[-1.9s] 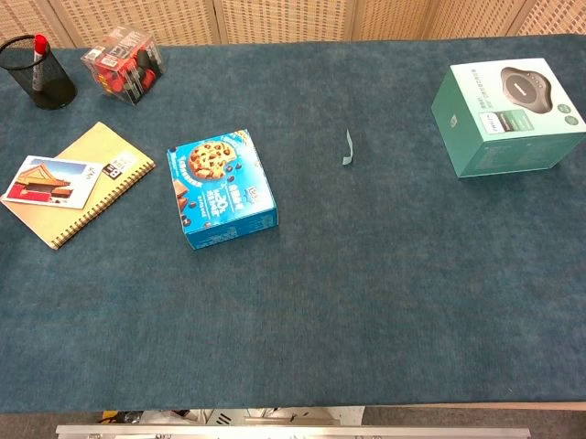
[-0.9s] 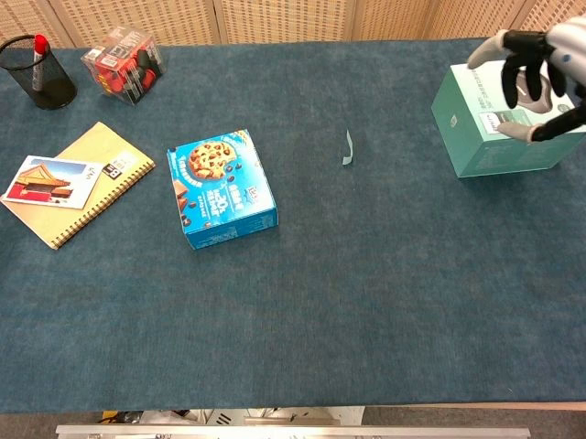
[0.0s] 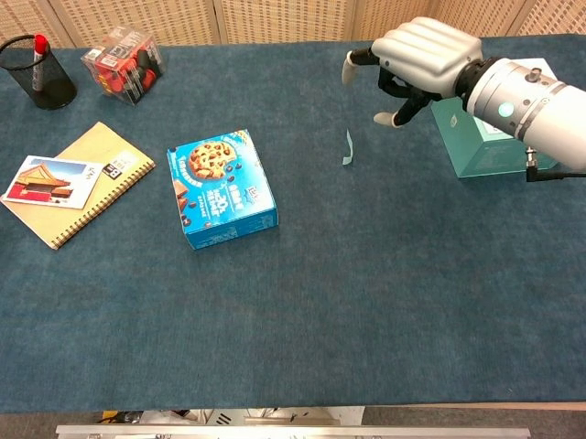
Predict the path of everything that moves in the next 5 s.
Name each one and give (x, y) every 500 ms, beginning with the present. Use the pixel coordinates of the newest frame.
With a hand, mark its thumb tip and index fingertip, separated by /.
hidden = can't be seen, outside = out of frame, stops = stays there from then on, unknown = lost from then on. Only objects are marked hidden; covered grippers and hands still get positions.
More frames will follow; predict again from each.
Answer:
light blue sticky note strip: (349, 148) (349, 148) (349, 148) (349, 148) (349, 148) (349, 148) (348, 148) (347, 147) (330, 137) (277, 113) (234, 141)
right robot hand: (375, 118)/(346, 82) (407, 102)/(381, 66) (377, 115)/(360, 96) (359, 140)/(345, 125) (358, 151)/(346, 138) (356, 154)/(344, 142) (353, 155)/(345, 146) (350, 154)/(348, 149) (331, 145)/(331, 140) (278, 123)/(279, 118) (234, 150)/(235, 146)

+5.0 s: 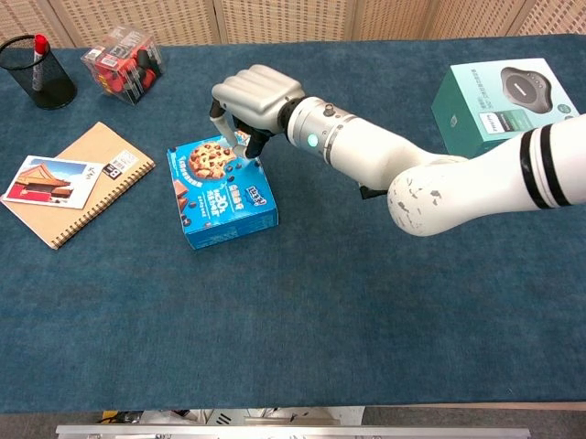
light blue sticky note strip: (234, 141) (223, 158) (221, 165) (224, 164) (226, 165) (228, 172) stops
left robot hand: outside outside outside outside outside outside outside (25, 175)/(68, 105) (91, 152)/(143, 114) (137, 177)/(191, 153) (156, 187)/(208, 166)
right robot hand: (234, 150)/(235, 146) (222, 164)/(222, 159) (218, 169)/(218, 165) (223, 163)/(217, 154) (227, 171)/(221, 162) (231, 175)/(224, 166) (266, 118)/(258, 106) (387, 83)/(389, 78) (462, 82)/(464, 76) (512, 105)/(515, 99) (517, 110)/(520, 103)

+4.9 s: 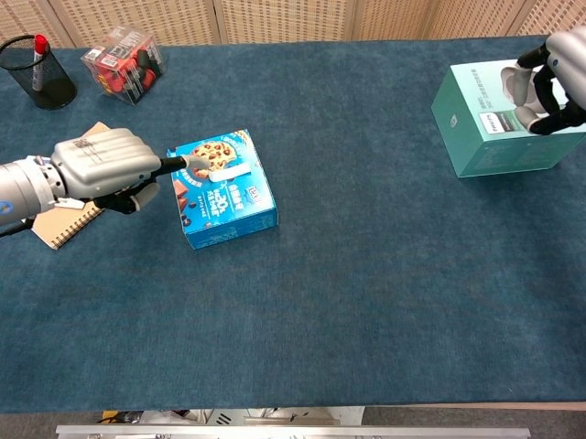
light blue sticky note strip: (230, 172) (224, 168) (215, 169) stops
left robot hand: (156, 187)/(209, 165) (156, 190)/(206, 171) (157, 195)/(207, 176) (155, 194)/(205, 174) (155, 195)/(205, 177) (156, 197)/(205, 180) (159, 198)/(208, 181) (160, 198)/(209, 181) (166, 194)/(215, 178) stops
right robot hand: (516, 111)/(519, 103) (522, 109)/(525, 103) (528, 106)/(531, 100) (531, 104)/(533, 99) (532, 104)/(535, 99) (534, 104)/(538, 99) (539, 105)/(542, 99) (542, 104)/(545, 98) (546, 104)/(549, 98) (549, 102)/(552, 97) (553, 102)/(556, 96)

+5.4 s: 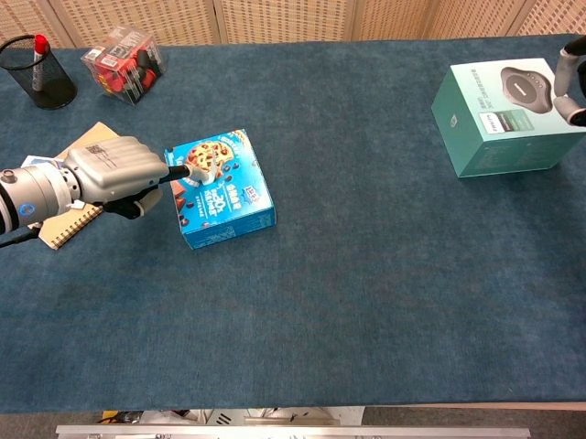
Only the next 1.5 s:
left robot hand: (159, 192)/(208, 177) (127, 174)/(173, 145) (57, 160)/(89, 94) outside
right robot hand: (556, 101)/(559, 94) (568, 92)/(572, 86) outside outside

